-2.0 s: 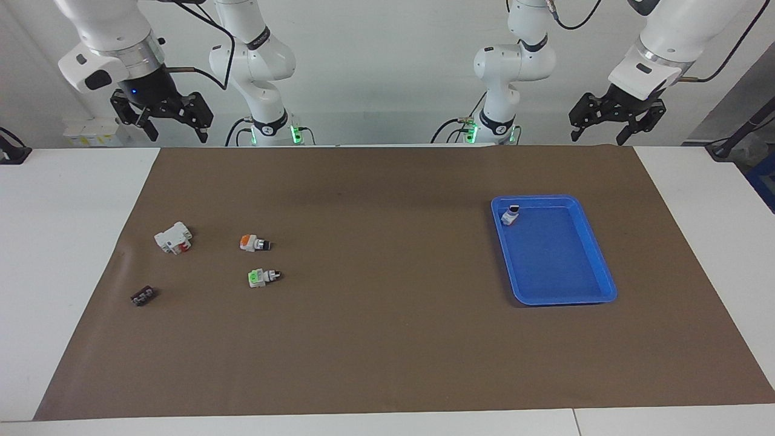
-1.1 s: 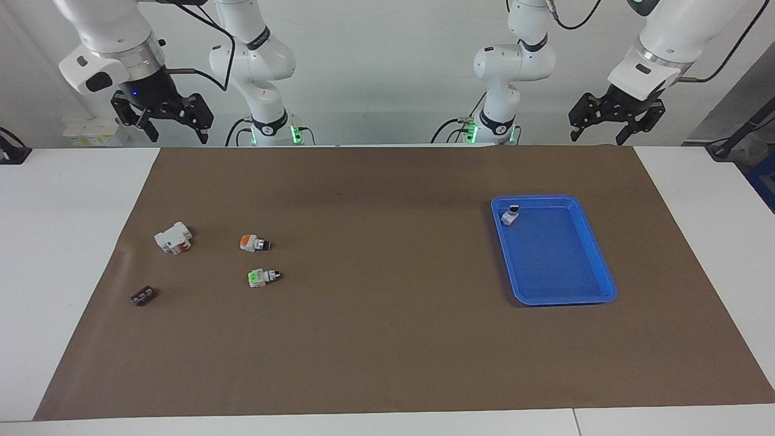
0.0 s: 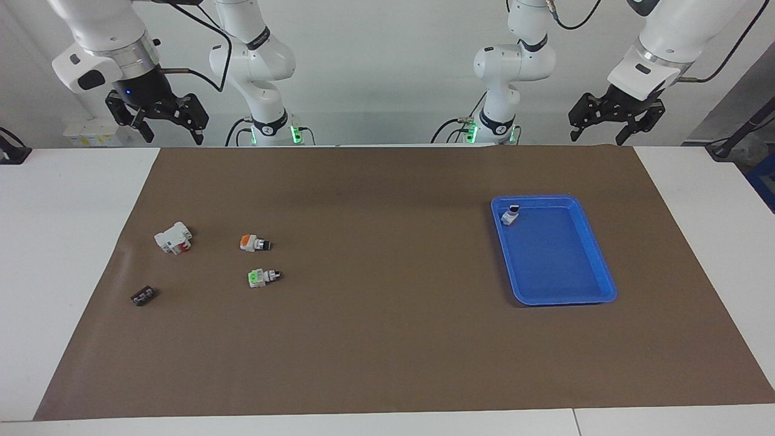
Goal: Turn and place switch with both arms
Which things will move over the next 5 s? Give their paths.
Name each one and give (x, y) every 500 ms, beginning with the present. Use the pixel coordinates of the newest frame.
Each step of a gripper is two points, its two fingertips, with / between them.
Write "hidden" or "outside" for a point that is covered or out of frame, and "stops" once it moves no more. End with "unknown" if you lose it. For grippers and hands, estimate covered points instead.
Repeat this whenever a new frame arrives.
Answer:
orange and white rotary switch: (254, 243) (254, 243) (254, 243) (254, 243) (254, 243) (254, 243) (261, 239) (279, 231) (308, 191) (366, 144) (418, 129)
robot's left gripper: (577, 137)/(619, 140) (577, 137)/(619, 140) (576, 137)/(619, 140) (575, 137)/(617, 140) (575, 137)/(617, 140) (575, 137)/(617, 140) (575, 137)/(617, 140) (575, 137)/(617, 140) (564, 135)/(603, 140) (528, 126)/(559, 134) (497, 121)/(516, 122)
robot's right gripper: (152, 139)/(199, 141) (166, 151)/(209, 159) (194, 193)/(230, 204) (220, 229)/(245, 246) (239, 235)/(251, 258) (242, 233)/(249, 257) (249, 240)/(252, 252) (264, 237)/(266, 248) (301, 198)/(304, 209) (357, 147)/(361, 159) (408, 135)/(410, 148)

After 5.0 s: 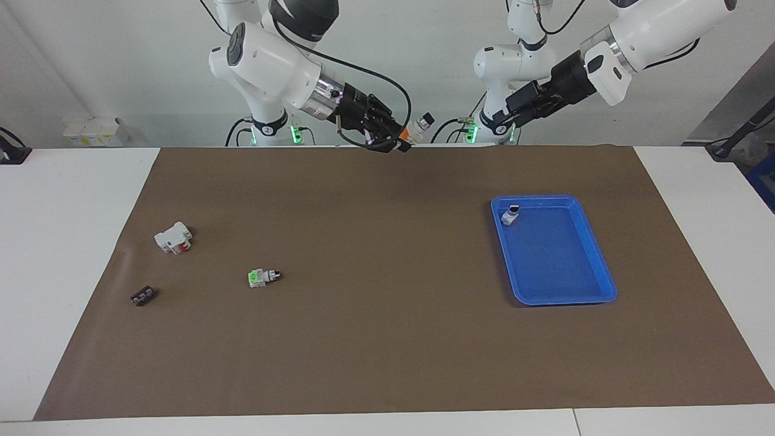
orange and white rotary switch: (417, 128) (434, 134) (451, 141) stops
robot's left gripper: (499, 121)/(519, 124) (474, 125)/(483, 120) (459, 132)/(467, 126) (466, 133)/(472, 129) (468, 134)/(470, 133) (469, 131)/(470, 130) (468, 129)/(470, 129) (468, 128)/(470, 129) (465, 127)/(468, 129) stops
robot's right gripper: (404, 135)/(406, 148) (429, 140)/(430, 153) (441, 145)/(442, 158) stops

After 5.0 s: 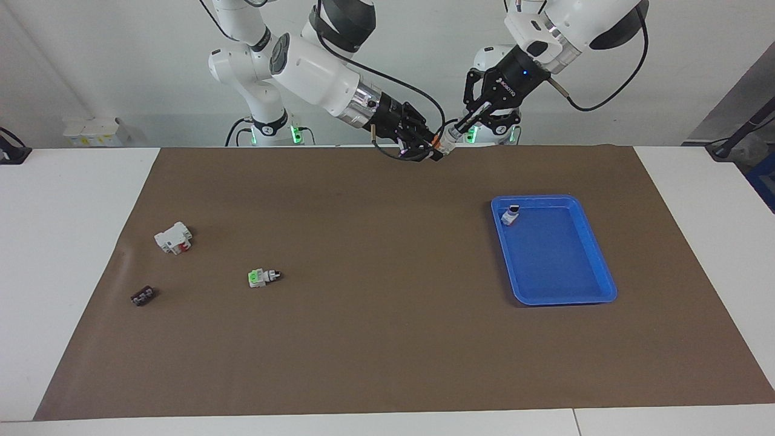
orange and white rotary switch: (448, 139) (449, 138) (449, 138) (452, 140) (467, 147) (498, 170) (521, 192) (530, 212) (530, 226) (521, 225) (519, 224)
robot's left gripper: (461, 126)/(464, 129) (461, 124)/(464, 128) (462, 124)/(465, 128) (463, 124)/(466, 127) (476, 127)/(479, 130) (510, 148)/(513, 150) (538, 185)/(541, 188) (549, 211)/(551, 213) (539, 216)/(541, 218) (526, 213)/(528, 219) (534, 199)/(545, 220)
robot's right gripper: (439, 144)/(440, 157) (439, 143)/(441, 156) (440, 142)/(441, 156) (438, 143)/(440, 158) (410, 136)/(414, 164) (352, 156)/(366, 173) (257, 184)/(289, 194) (170, 172)/(212, 177) (164, 155)/(206, 161) stops

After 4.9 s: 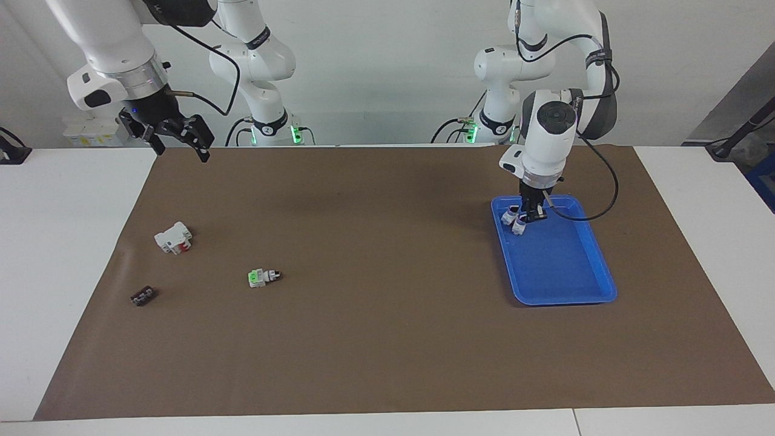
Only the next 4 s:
robot's left gripper: (530, 206)/(537, 222) (543, 180)/(572, 199) (553, 173)/(592, 182) (573, 160)/(618, 167) (588, 151)/(634, 156) (584, 144)/(627, 148) (589, 148)/(631, 151) (583, 147)/(626, 150) (581, 142)/(623, 145)

